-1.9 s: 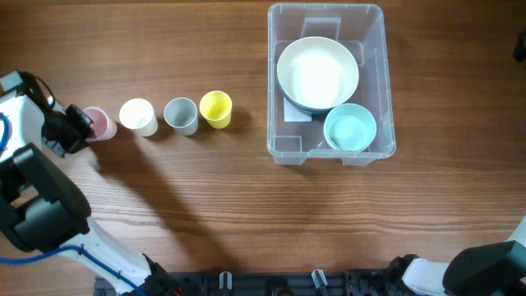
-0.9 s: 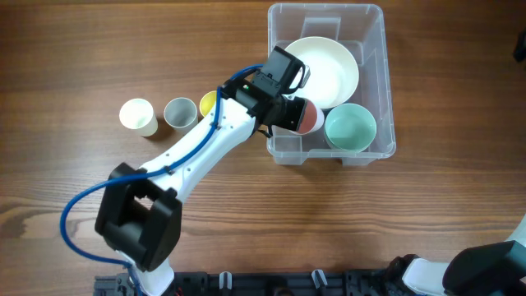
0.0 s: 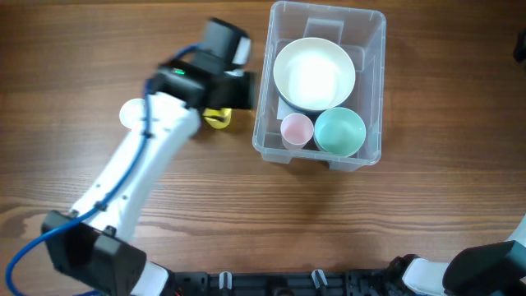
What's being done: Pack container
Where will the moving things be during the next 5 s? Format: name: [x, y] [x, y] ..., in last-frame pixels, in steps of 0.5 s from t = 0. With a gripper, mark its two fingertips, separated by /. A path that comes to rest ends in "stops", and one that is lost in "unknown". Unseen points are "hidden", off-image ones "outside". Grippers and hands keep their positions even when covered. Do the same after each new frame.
cream cup: [139, 117] [140, 117] [134, 96] [298, 113] [299, 123] [299, 130] stops
grey cup: hidden [182, 116] [182, 116] [182, 116] [182, 116] [179, 116] [173, 88] [305, 107] [303, 114] [301, 122] [299, 127]
yellow cup: [216, 109] [216, 109] [216, 109] hidden hidden [216, 109] [216, 109] hidden hidden hidden [220, 98]
robot's left gripper: [228, 90]/[253, 92] [114, 129]/[133, 116] [124, 113]/[124, 113] [285, 110]/[285, 110] [197, 93]/[239, 96] [162, 123]/[174, 118] [154, 94]/[154, 94] [289, 109]/[289, 109] [214, 85]/[258, 91] [182, 114]/[206, 107] [202, 85]/[202, 85]

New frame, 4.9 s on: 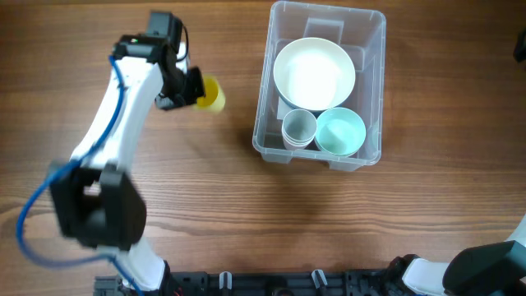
yellow cup: [208, 94] [266, 113] [301, 124] stops
robot's left gripper: [196, 112]/[196, 112] [282, 108]/[282, 108] [215, 79]/[259, 83] [170, 89]/[219, 85] [107, 69]/[161, 57] [140, 166]/[181, 159] [144, 172]/[183, 165] stops
robot's right gripper: outside outside outside outside outside outside outside outside [452, 44]/[506, 53] [367, 165]/[411, 150] [355, 178]/[395, 162]

